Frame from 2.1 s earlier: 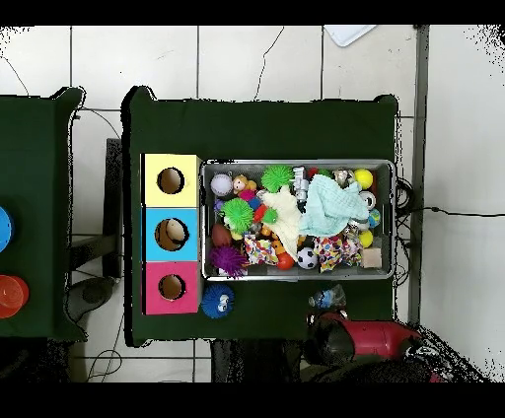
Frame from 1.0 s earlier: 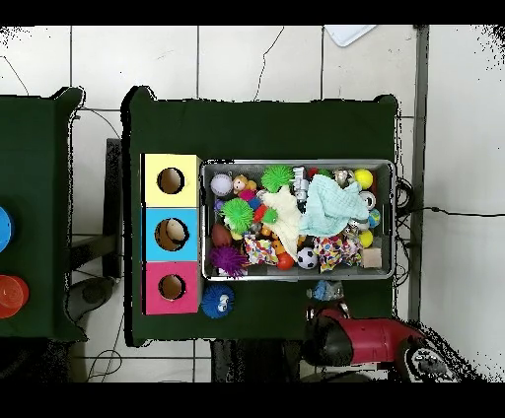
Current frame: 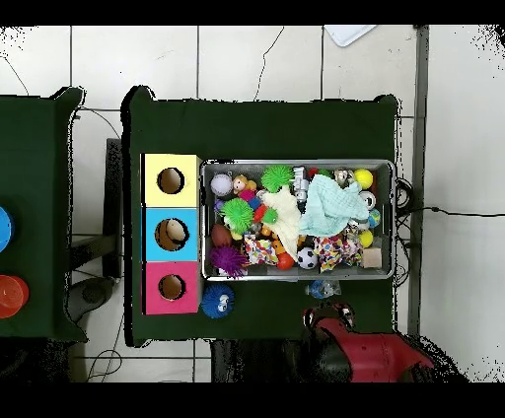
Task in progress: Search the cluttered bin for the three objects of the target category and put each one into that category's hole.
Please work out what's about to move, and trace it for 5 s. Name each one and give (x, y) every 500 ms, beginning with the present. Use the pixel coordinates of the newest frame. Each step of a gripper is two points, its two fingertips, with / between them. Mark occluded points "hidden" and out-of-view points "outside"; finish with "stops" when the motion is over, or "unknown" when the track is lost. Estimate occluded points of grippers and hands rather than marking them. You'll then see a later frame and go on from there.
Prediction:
crushed plastic bottle: (324, 289) (324, 289) (324, 289) (324, 289) (324, 289) (324, 289) (324, 289) (325, 288) (331, 288) (338, 289) (339, 289)
gripper: (332, 299)/(332, 299) (323, 300)/(338, 297) (309, 302)/(324, 299) (299, 306)/(313, 302) (301, 303)/(314, 298) (308, 297)/(321, 292) (311, 291)/(324, 285) (322, 291)/(335, 285) (328, 281)/(341, 276) (336, 277)/(347, 274) (338, 277)/(346, 274)

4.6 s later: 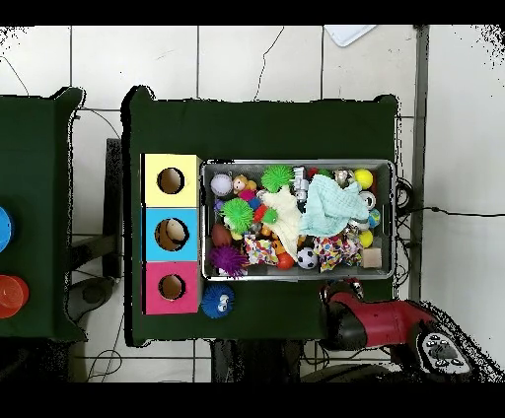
crushed plastic bottle: (339, 289) (339, 289) (330, 289) (315, 301) (299, 309) (254, 322) (221, 332) (192, 331) (167, 316) (160, 290) (165, 272)
gripper: (338, 277)/(347, 274) (337, 277)/(346, 274) (330, 285)/(330, 285) (316, 302)/(316, 302) (304, 309)/(304, 309) (253, 326)/(253, 326) (219, 337)/(219, 337) (197, 335)/(197, 335) (165, 318)/(165, 318) (156, 292)/(156, 292) (162, 270)/(162, 270)

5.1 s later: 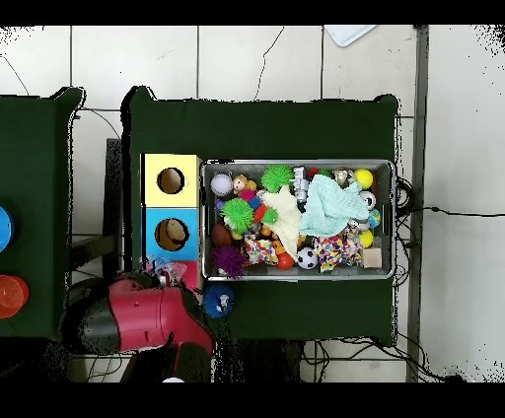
crushed plastic bottle: (166, 269) (169, 262) (170, 263) (170, 263) (168, 259) (165, 251) (169, 248) (173, 249) (173, 251) stops
gripper: (164, 266)/(164, 266) (167, 261)/(167, 261) (167, 260)/(167, 260) (166, 260)/(166, 260) (164, 254)/(164, 254) (160, 244)/(160, 244) (153, 243)/(167, 242) (151, 243)/(168, 242) (151, 246)/(168, 245) (151, 279)/(168, 278) (157, 280)/(175, 280)

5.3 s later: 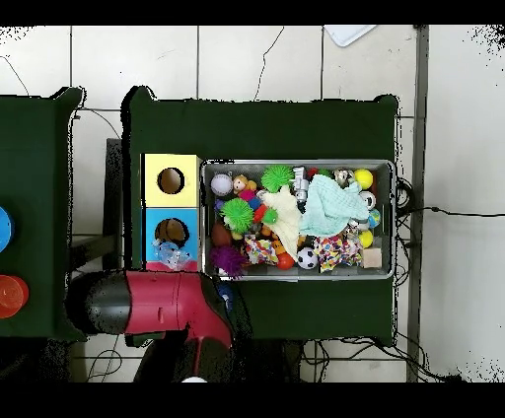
gripper: (160, 280)/(177, 281) (164, 301)/(181, 302) (163, 324)/(179, 325) (154, 328)/(170, 328) (150, 338)/(164, 338) (159, 336)/(173, 337) (160, 338)/(175, 338) (146, 357)/(161, 356) (141, 357)/(156, 357) (146, 325)/(162, 326) (151, 312)/(166, 313)

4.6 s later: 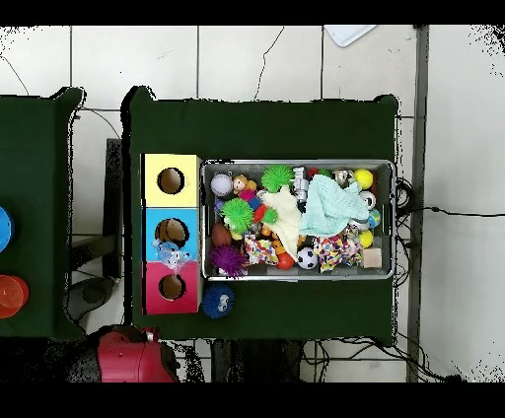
crushed plastic bottle: (172, 255) (172, 255) (172, 255) (172, 255) (172, 255) (172, 255) (172, 255) (173, 248) (176, 239) (175, 232) (175, 231)
gripper: (147, 321)/(162, 322) (151, 311)/(166, 312) (156, 307)/(171, 308) (156, 308)/(171, 309) (146, 314)/(162, 316) (140, 307)/(157, 309) (159, 280)/(175, 281) (170, 261)/(186, 262) (170, 245)/(186, 246) (169, 237)/(184, 238) (166, 242)/(182, 243)

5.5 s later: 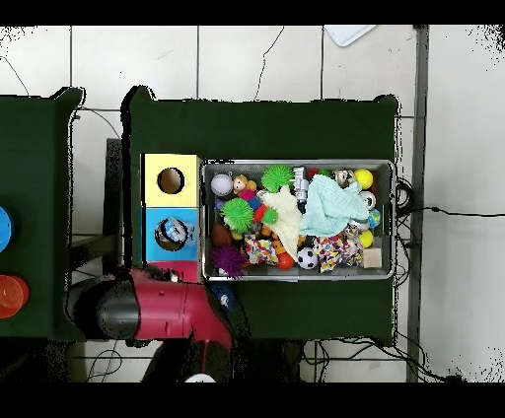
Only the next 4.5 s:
gripper: (160, 266)/(177, 268) (160, 293)/(177, 295) (157, 271)/(175, 271) (151, 239)/(170, 239) (169, 237)/(169, 237) (178, 237)/(178, 237) (181, 231)/(181, 231) (174, 232)/(174, 232) (173, 237)/(173, 237) (171, 253)/(171, 253)

